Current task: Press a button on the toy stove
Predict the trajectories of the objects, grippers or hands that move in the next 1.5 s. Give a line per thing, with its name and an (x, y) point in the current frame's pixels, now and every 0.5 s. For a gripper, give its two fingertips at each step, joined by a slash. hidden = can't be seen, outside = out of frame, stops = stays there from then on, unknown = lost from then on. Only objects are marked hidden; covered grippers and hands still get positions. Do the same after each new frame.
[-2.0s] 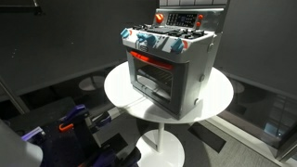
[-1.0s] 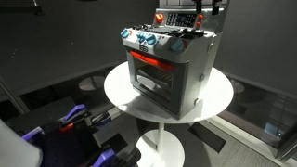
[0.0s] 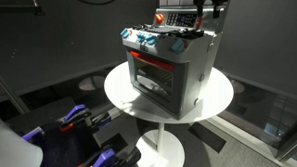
black robot gripper: (200, 17)/(216, 18) (200, 17)/(216, 18) (196, 16)/(214, 16) (192, 13)/(212, 12)

